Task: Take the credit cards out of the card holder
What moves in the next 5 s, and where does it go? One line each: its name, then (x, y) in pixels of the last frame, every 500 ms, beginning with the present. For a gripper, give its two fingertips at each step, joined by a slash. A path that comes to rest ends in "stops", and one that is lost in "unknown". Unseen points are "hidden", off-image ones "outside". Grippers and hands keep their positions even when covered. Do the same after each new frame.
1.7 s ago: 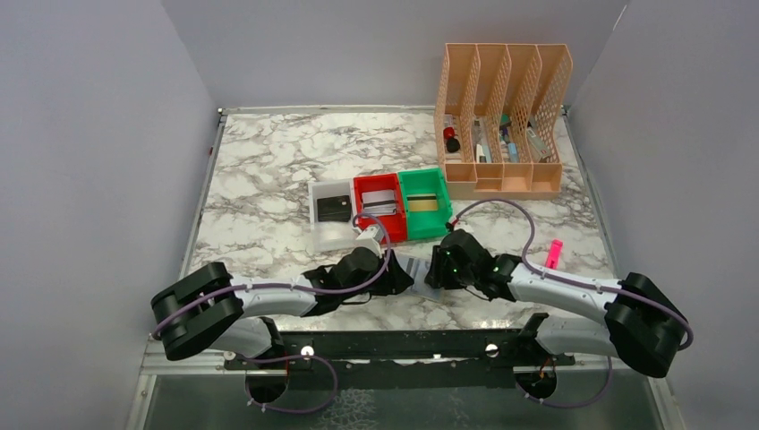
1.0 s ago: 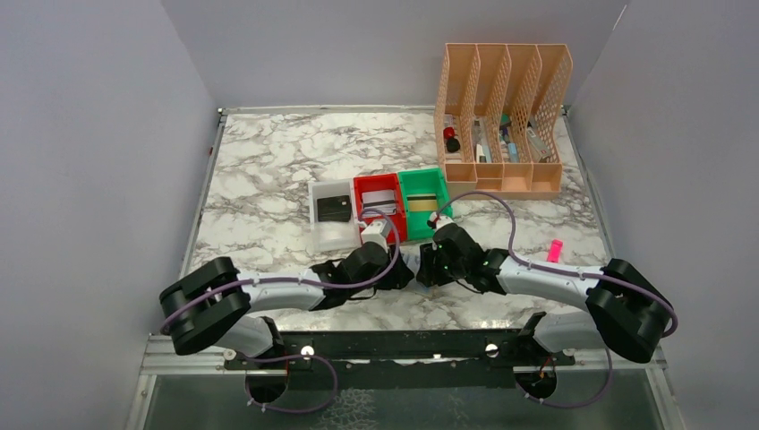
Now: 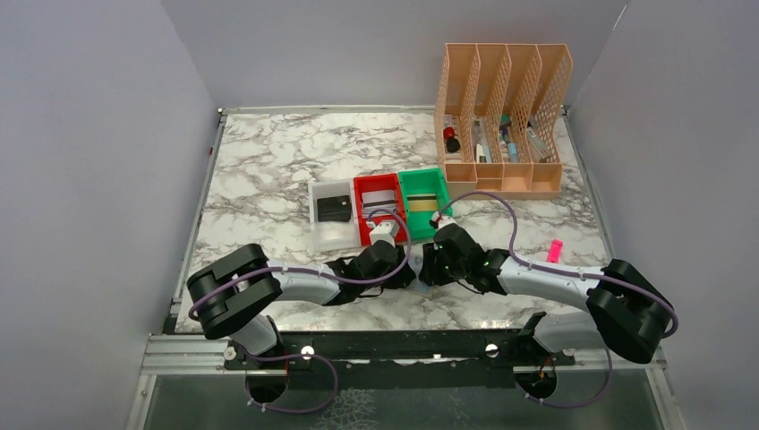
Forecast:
light blue card holder: (410, 273) (410, 282) (410, 291) (406, 292) stops
pale printed credit card: (408, 267) (409, 277) (410, 287) (408, 289) (407, 289) (406, 289) (404, 289) (399, 289) stops
robot's left gripper: (407, 275)/(415, 275) (411, 279)/(412, 279) (410, 297)/(411, 297) (404, 295)/(405, 295) (401, 295)/(407, 294) (402, 294)/(405, 294) (403, 293)/(403, 293) (394, 294)/(394, 294) stops
robot's right gripper: (420, 277)/(428, 275) (422, 278)/(429, 277) (422, 287)/(428, 285) (423, 286)/(426, 285) (423, 285)/(426, 284) (423, 285)/(425, 284) (422, 285)/(425, 284) (422, 284)/(424, 284) (407, 287)/(414, 284) (409, 286)/(414, 283) (412, 281)/(413, 281)

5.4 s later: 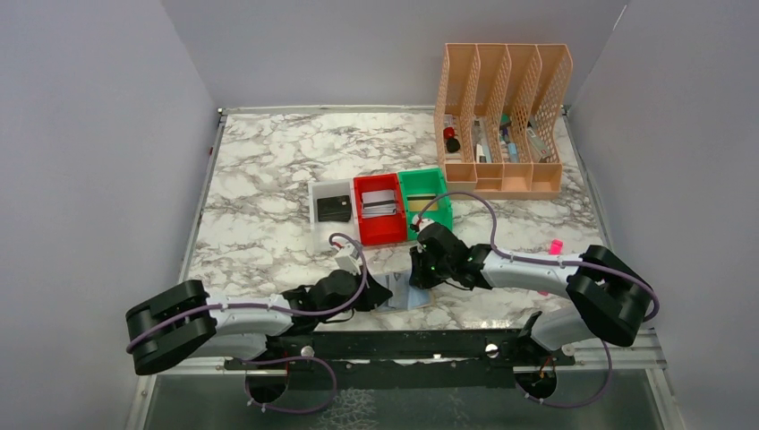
pale printed credit card: (393, 289) (384, 286) (386, 286) (388, 286) (384, 279) (375, 270) (374, 263) (378, 260) (391, 260) (396, 258) (397, 256)
robot's left gripper: (391, 293)/(391, 293) (384, 288)/(384, 288) (384, 289)/(384, 289) (388, 292)/(389, 292) (384, 283)/(384, 283) (372, 276)/(372, 276) (365, 261)/(365, 261) (375, 266)/(375, 266) (387, 267)/(387, 267) stops
robot's right gripper: (412, 281)/(413, 280) (410, 281)/(413, 280) (399, 287)/(403, 285) (397, 291)/(402, 290) (402, 288)/(410, 286) (400, 275)/(415, 269) (395, 294)/(400, 292) (401, 279)/(414, 275) (396, 266)/(410, 263) (397, 265)/(400, 264) (400, 264)/(401, 263)

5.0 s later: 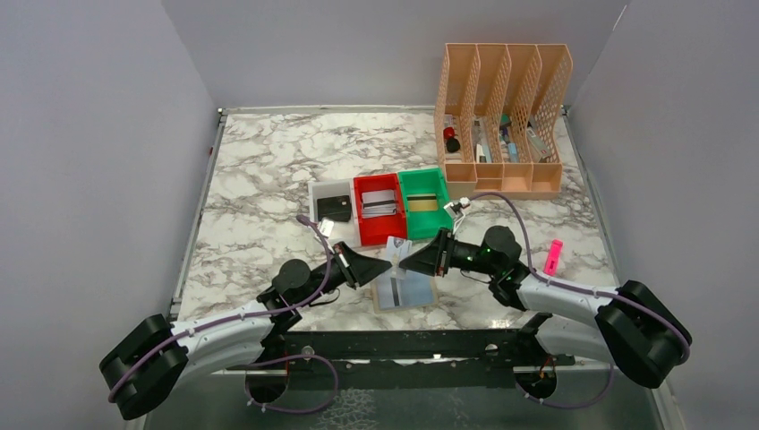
pale printed credit card: (397, 255) (399, 255) (401, 242) (400, 214) (374, 207) hidden hidden hidden hidden hidden (379, 204)
robot's left gripper: (391, 263)/(391, 263) (390, 265)/(391, 265) (370, 260)/(387, 259) (330, 265)/(359, 260) (320, 269)/(350, 264) (317, 269)/(346, 263) (317, 269)/(346, 264) (316, 269)/(345, 263) (316, 269)/(345, 264) (317, 269)/(345, 264) (329, 270)/(356, 266)
robot's right gripper: (400, 264)/(401, 263) (400, 264)/(400, 264) (405, 246)/(405, 246) (401, 218)/(401, 218) (384, 205)/(384, 205) (379, 203)/(379, 203) (378, 195)/(378, 195) (379, 197)/(380, 194) (380, 200)/(384, 193) (382, 204)/(388, 193) (381, 208)/(395, 197)

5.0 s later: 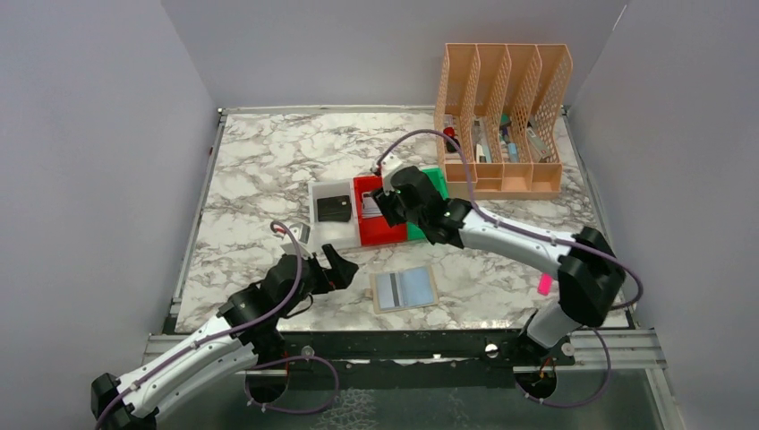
robot's left gripper: (330, 270)/(356, 266) (366, 279)/(383, 279) (377, 285)/(390, 285) (382, 291)/(393, 292) (383, 297)/(393, 297) (375, 293)/(387, 294) (380, 296)/(384, 296) stops
robot's right gripper: (382, 209)/(395, 198) (400, 281)/(408, 279) (396, 288)/(401, 287) (395, 291)/(399, 290) stops

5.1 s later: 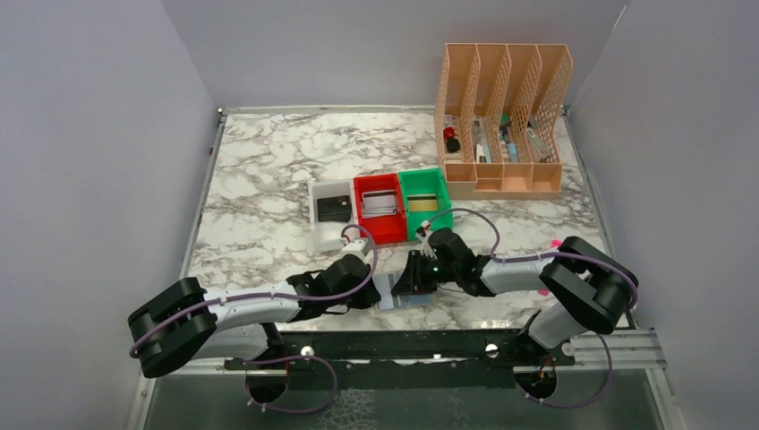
robot's left gripper: (379, 298)/(381, 298) (381, 297)/(381, 297) (382, 296)/(382, 296) (381, 296)/(381, 296) (381, 296)/(381, 296) (381, 296)/(381, 296) (381, 296)/(381, 296) (381, 296)/(381, 296) (381, 296)/(381, 296) (380, 297)/(380, 297) (400, 280)/(409, 282)
robot's right gripper: (392, 292)/(396, 293) (394, 294)/(396, 295) (396, 297)/(396, 297) (400, 296)/(400, 296) (402, 298)/(403, 298) (403, 299)/(404, 299) (407, 301)/(407, 301) (403, 299)/(405, 300) (401, 299)/(402, 300) (409, 300)/(409, 300) (408, 300)/(408, 300)

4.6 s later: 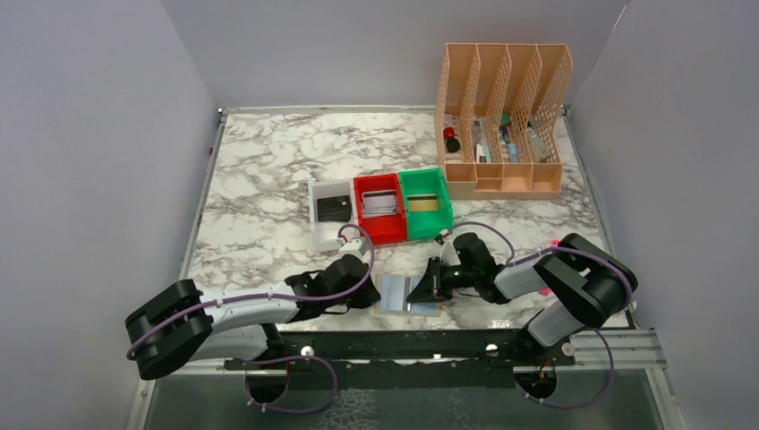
gray credit card with black stripe: (400, 293) (400, 294) (401, 295) (401, 295) (403, 295) (405, 295) (408, 295) (408, 295) (409, 293) (410, 293) (419, 282)
robot's left gripper: (379, 296)/(380, 296) (403, 286)/(412, 288) (402, 294)/(404, 294) (399, 294)/(400, 294) (398, 295)/(398, 295) (397, 296)/(397, 296) (397, 296)/(397, 296) (397, 296)/(397, 296) (396, 296)/(396, 296) (396, 296)/(396, 296) (389, 297)/(389, 297)
robot's right gripper: (409, 300)/(409, 300) (408, 300)/(408, 301) (408, 300)/(409, 300) (409, 301)/(409, 301) (413, 302)/(413, 302) (417, 301)/(417, 301) (414, 299)/(417, 300) (415, 298)/(415, 298) (415, 296)/(417, 297) (414, 295)/(414, 295) (426, 285)/(426, 285)

